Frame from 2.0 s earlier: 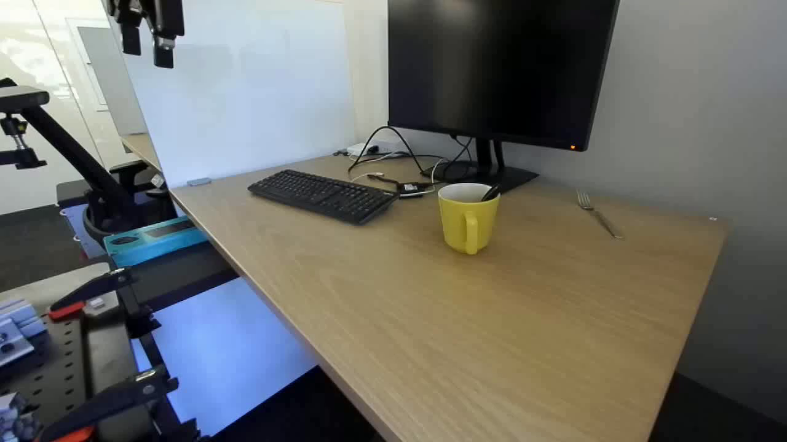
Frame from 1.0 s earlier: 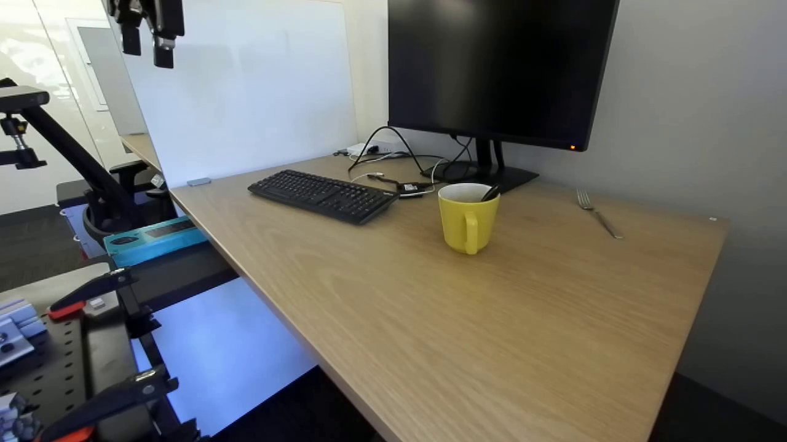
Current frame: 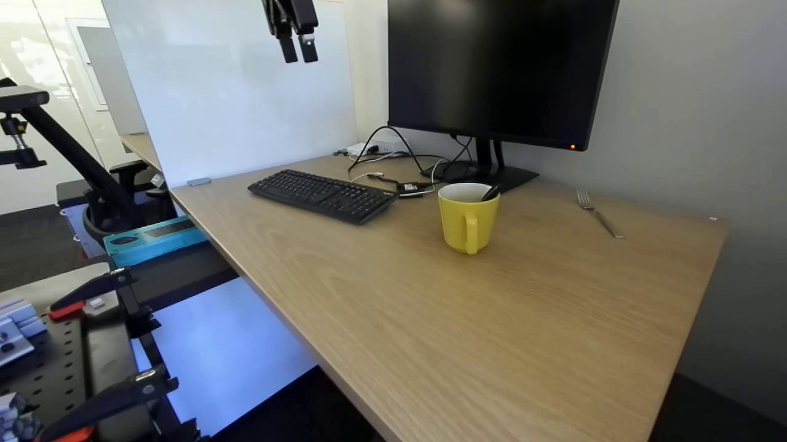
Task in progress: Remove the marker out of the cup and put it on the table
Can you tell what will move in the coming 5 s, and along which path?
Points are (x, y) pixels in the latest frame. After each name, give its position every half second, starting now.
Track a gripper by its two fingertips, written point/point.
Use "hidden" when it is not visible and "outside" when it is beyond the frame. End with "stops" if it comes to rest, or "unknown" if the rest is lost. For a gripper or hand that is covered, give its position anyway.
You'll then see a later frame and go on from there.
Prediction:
gripper: (312, 61)/(292, 63) (356, 81)/(351, 88) (373, 104)/(379, 110) (398, 121)/(404, 127) (427, 129)/(431, 135) (428, 129)/(432, 135) (431, 152)/(434, 155) (457, 161)/(458, 161) (486, 179)/(485, 179) (496, 177)/(494, 177) (494, 187)/(493, 186)

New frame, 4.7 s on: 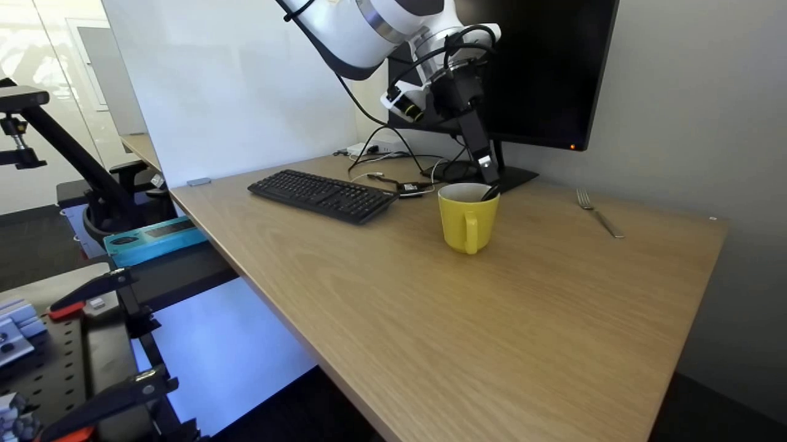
white marker with black cap: (475, 214) (472, 218) (474, 202) (476, 184) (446, 155) (414, 124) (356, 117) (301, 146) (294, 186) (315, 215) (339, 231)
gripper: (495, 181)/(494, 180) (492, 197)/(491, 196) (492, 195)/(491, 195) (492, 165)/(492, 165) (481, 121)/(480, 121) (445, 88)/(445, 89) (375, 93)/(374, 94) (319, 125)/(316, 125) (320, 179)/(317, 179) (340, 193)/(337, 192) (363, 220)/(360, 219)

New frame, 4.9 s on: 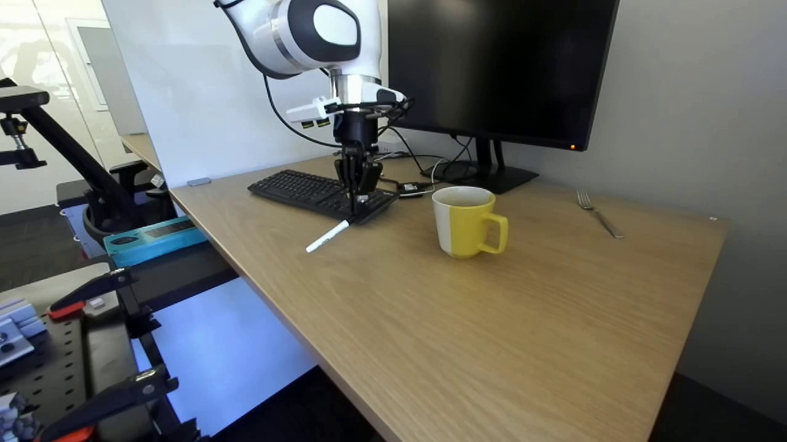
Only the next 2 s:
white marker with black cap: (337, 230) (350, 237) (357, 241) stops
gripper: (360, 215)/(356, 214) (382, 234)/(378, 233) (395, 227)/(377, 221) (405, 169)/(380, 165) (385, 134)/(361, 134)

